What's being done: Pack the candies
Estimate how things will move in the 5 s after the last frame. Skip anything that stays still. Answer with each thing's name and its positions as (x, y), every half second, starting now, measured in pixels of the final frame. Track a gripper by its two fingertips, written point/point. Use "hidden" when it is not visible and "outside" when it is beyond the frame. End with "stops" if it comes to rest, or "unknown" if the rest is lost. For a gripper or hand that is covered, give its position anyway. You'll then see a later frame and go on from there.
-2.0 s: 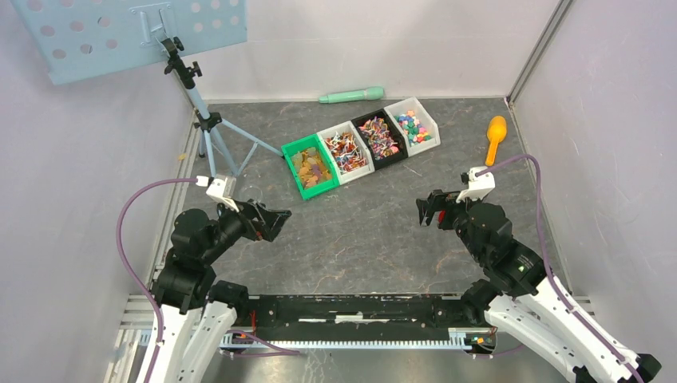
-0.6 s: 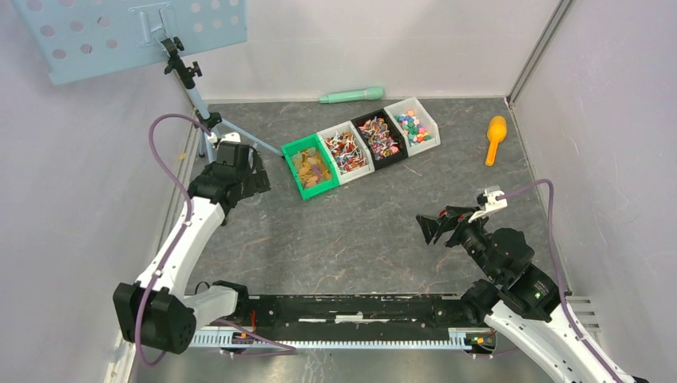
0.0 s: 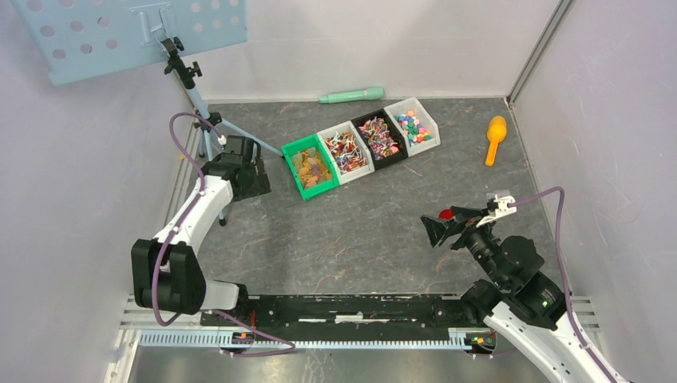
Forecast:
robot's left gripper: (239, 198)/(263, 191) (264, 200)/(285, 198) (321, 225)/(341, 231) (335, 230)/(360, 239) (330, 202)/(361, 214) (280, 210)/(311, 222) (267, 210)/(298, 222) stops
robot's right gripper: (422, 215)/(449, 207) (426, 215)/(453, 209) (428, 216)/(456, 211) (432, 217)/(461, 215) (439, 208)/(471, 209) (441, 188)/(474, 187) (490, 169)/(509, 174) (484, 162)/(500, 167) (487, 157)/(502, 161) (468, 144)/(485, 149) (468, 140)/(486, 145)

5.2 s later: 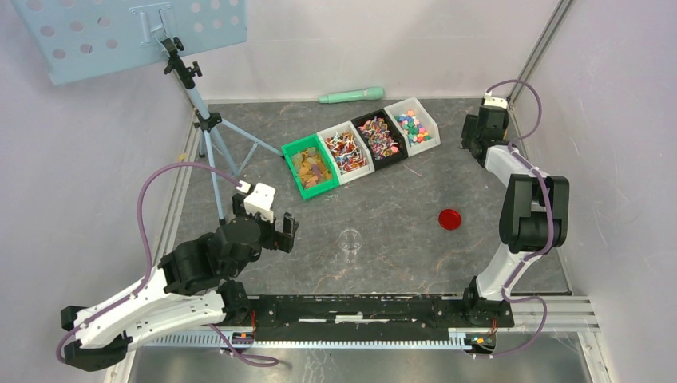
robot's right gripper: (471, 141)/(490, 145) (484, 148)/(505, 151) (482, 150)/(502, 152) (471, 168)/(489, 173) (477, 165)/(495, 173) (482, 158)/(499, 166) (482, 162)/(497, 169) (490, 165)/(490, 165) (495, 147)/(506, 151) (507, 123)/(527, 121) (506, 137)/(525, 136)

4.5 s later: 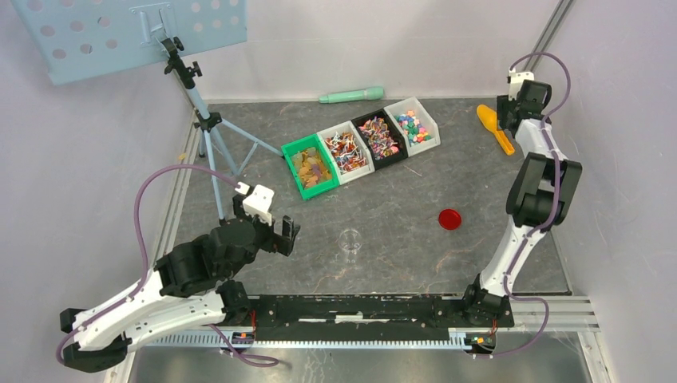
orange plastic scoop: (494, 127) (494, 127) (494, 127) (503, 124) (470, 134) (426, 149) (389, 171) (352, 194) (337, 212) (327, 212) (317, 207)
robot's left gripper: (268, 212)/(298, 225) (270, 212)/(300, 226) (268, 212)/(299, 225) (267, 212)/(298, 225) (267, 212)/(297, 225) (275, 214)/(300, 226) (306, 201)/(327, 210) (309, 189)/(329, 191) (330, 189)/(339, 191) (324, 191)/(324, 191) (312, 185)/(312, 185)
robot's right gripper: (507, 123)/(527, 121) (506, 137)/(524, 136) (496, 147)/(512, 146) (505, 148)/(510, 147) (500, 129)/(506, 130) (429, 182)/(433, 182) (380, 221)/(383, 219) (362, 229)/(363, 226) (350, 246)/(350, 243) (350, 240)/(360, 225) (326, 240)/(341, 213)

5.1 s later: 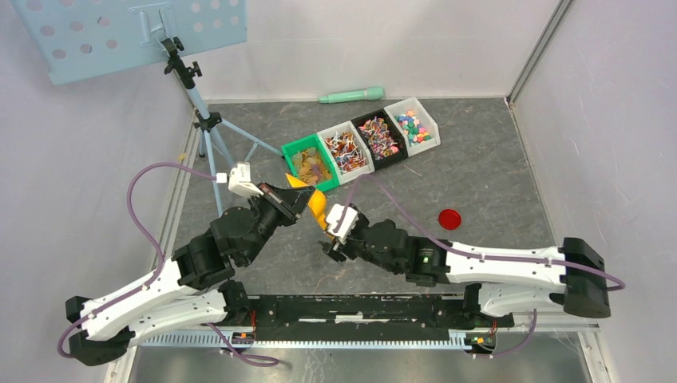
robot's left gripper: (311, 187)/(311, 187) (301, 190)/(318, 185) (290, 192)/(310, 191) (302, 191)/(310, 191) (299, 195)/(299, 195) (293, 198)/(293, 198) (297, 205)/(297, 205) (304, 212)/(304, 212) (303, 213)/(303, 213) (296, 213)/(296, 213) (294, 212)/(294, 212)
robot's right gripper: (321, 239)/(334, 216) (329, 225)/(335, 219) (325, 233)/(328, 227) (320, 247)/(322, 241) (335, 248)/(345, 216) (338, 247)/(348, 209) (335, 242)/(344, 211) (332, 232)/(339, 213) (331, 233)/(338, 213) (327, 235)/(334, 212) (328, 224)/(331, 215)

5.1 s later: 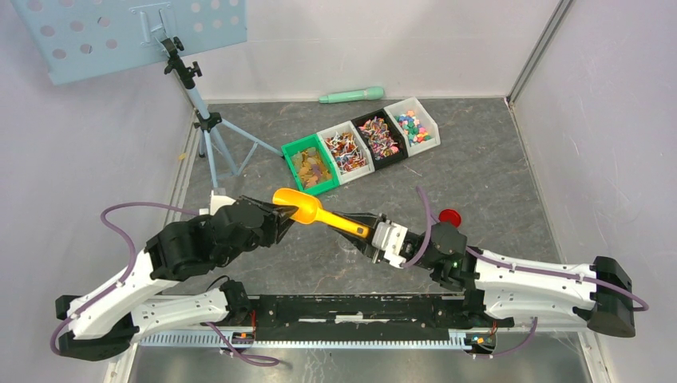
orange plastic scoop: (315, 212) (351, 182) (372, 162) (360, 161) stops
robot's left gripper: (293, 216)/(295, 208) (270, 210)/(289, 191) (261, 209)/(293, 218) (238, 208)/(269, 215) (230, 209)/(260, 214) (231, 208)/(262, 213) (231, 208)/(262, 213) (231, 208)/(262, 213) (231, 208)/(262, 213) (231, 208)/(262, 213) (244, 209)/(273, 215)
robot's right gripper: (329, 223)/(332, 214) (358, 187)/(364, 181) (374, 162)/(380, 157) (359, 155)/(365, 151) (358, 153)/(364, 149) (355, 151)/(360, 148) (357, 157)/(362, 154) (360, 161)/(366, 158) stops

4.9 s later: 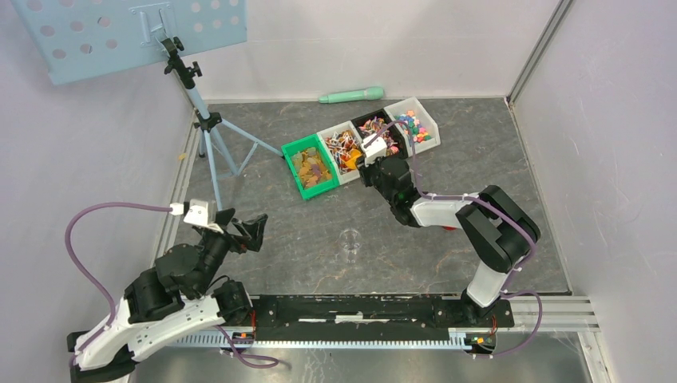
clear plastic jar: (350, 243) (350, 243) (350, 243) hidden hidden (342, 224) stops
orange plastic scoop: (357, 161) (358, 162) (357, 162) (356, 161) (359, 159) (365, 157) (374, 156) (385, 156) (384, 180) (381, 205) (380, 216)
small portion of lollipop candies: (347, 156) (347, 156) (347, 155) (345, 155) (348, 152) (353, 148) (362, 147) (372, 146) (375, 176) (370, 204) (368, 215)
robot's left gripper: (235, 209)/(265, 214) (297, 212)/(320, 221) (326, 224)/(346, 230) (335, 229)/(344, 231) (334, 216)/(334, 216) (331, 216)/(331, 216) (322, 212)/(343, 217) (288, 181)/(321, 190) (254, 193)/(288, 202) stops
robot's right gripper: (357, 162)/(363, 159) (358, 164)/(363, 161) (357, 163)/(363, 160) (357, 164)/(363, 160) (359, 164)/(364, 161) (367, 161)/(373, 157) (378, 162)/(383, 158) (391, 167)/(397, 162) (393, 192)/(398, 186) (391, 214)/(394, 207) (390, 224)/(393, 217)

